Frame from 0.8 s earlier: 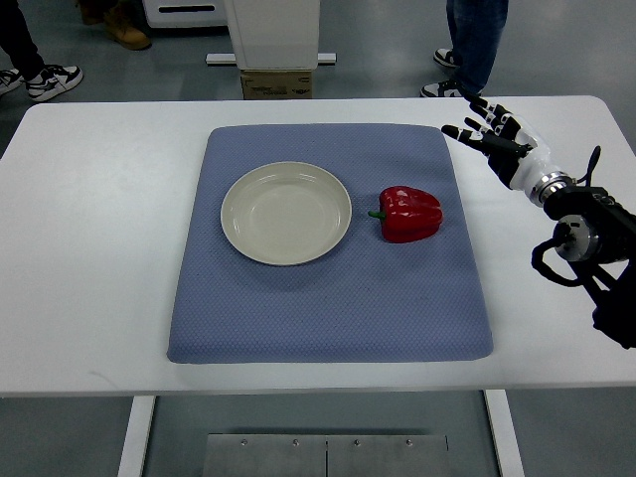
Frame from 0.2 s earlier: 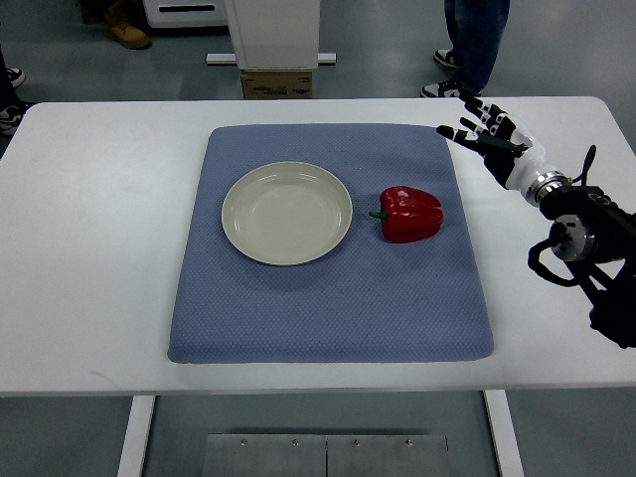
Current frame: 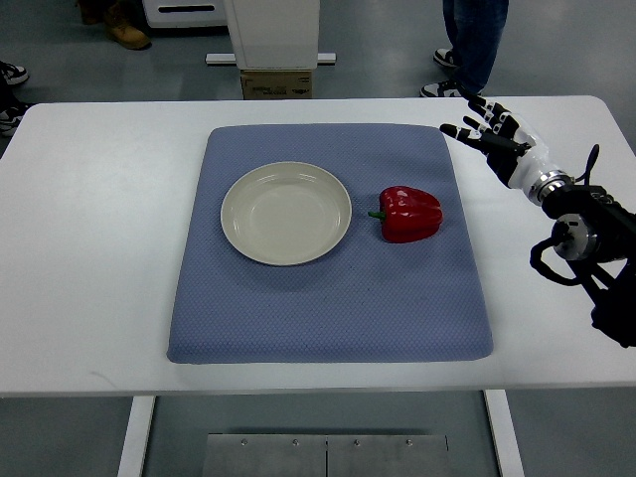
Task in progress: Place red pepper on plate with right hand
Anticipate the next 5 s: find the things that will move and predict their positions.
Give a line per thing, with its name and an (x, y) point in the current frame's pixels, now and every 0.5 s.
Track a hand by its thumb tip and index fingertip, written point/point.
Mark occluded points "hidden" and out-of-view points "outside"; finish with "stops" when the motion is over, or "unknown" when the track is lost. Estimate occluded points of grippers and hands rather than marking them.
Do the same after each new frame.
red bell pepper: (409, 214) (409, 214) (409, 214) (409, 214) (409, 214) (409, 214) (409, 214) (409, 214) (409, 214) (409, 212) (407, 195)
five-fingered robot hand: (441, 128)/(463, 94) (439, 127)/(459, 91) (437, 126)/(455, 88) (430, 137)/(441, 95) (414, 173)/(409, 122) (398, 208)/(378, 148) (398, 231)/(370, 170) (402, 240)/(373, 181) (403, 247)/(376, 190) (403, 240)/(380, 188) (401, 221)/(381, 171)

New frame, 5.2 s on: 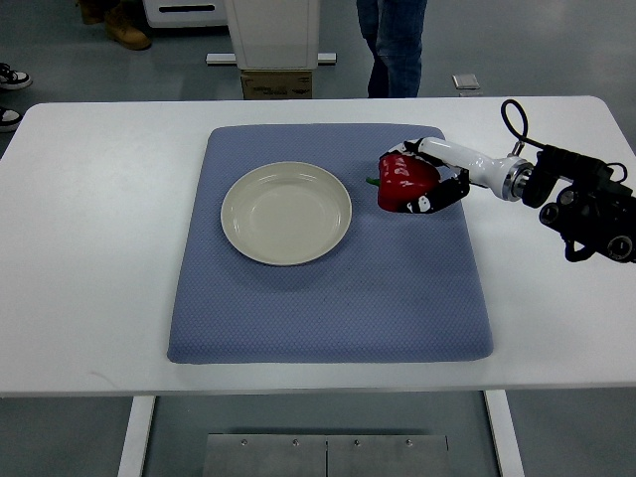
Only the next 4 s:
red bell pepper: (406, 182) (357, 160) (302, 174) (277, 194) (284, 205) (293, 207) (299, 207) stops
five-fingered robot hand: (399, 209)/(381, 158) (350, 188)/(332, 134) (295, 201)/(276, 149) (270, 221)/(251, 168) (276, 233)/(257, 180) (285, 234)/(264, 182) (291, 221)/(273, 158) (327, 168)/(328, 109) (373, 140)/(390, 88)

